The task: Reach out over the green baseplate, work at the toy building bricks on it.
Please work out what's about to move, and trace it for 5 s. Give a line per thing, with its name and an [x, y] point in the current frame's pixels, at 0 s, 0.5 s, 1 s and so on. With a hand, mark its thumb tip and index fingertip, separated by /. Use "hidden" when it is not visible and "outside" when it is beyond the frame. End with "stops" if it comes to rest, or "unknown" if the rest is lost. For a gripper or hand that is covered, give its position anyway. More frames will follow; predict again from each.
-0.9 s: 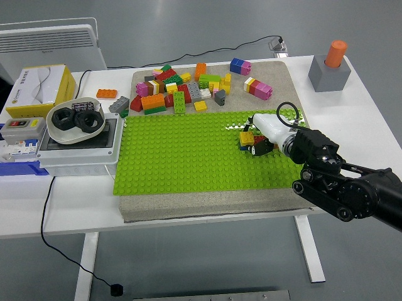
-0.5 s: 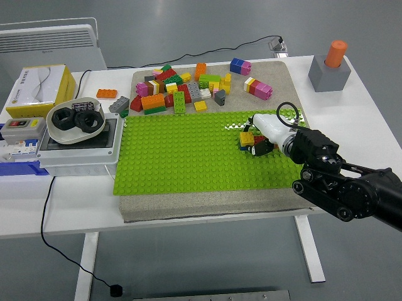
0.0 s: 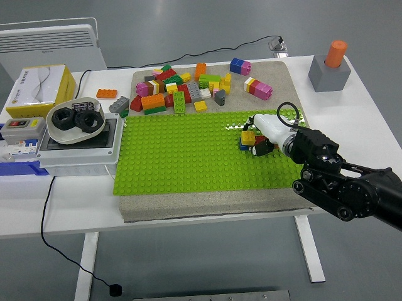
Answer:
white and black robot hand: [249, 149]/[244, 130] [241, 149]/[241, 126] [237, 150]/[244, 124] [239, 153]/[251, 129] [238, 154]/[251, 133] [236, 156]/[249, 135] [236, 157]/[248, 137] [235, 157]/[247, 137] [241, 139]/[253, 122] [265, 123]/[277, 109] [303, 117]/[315, 104]

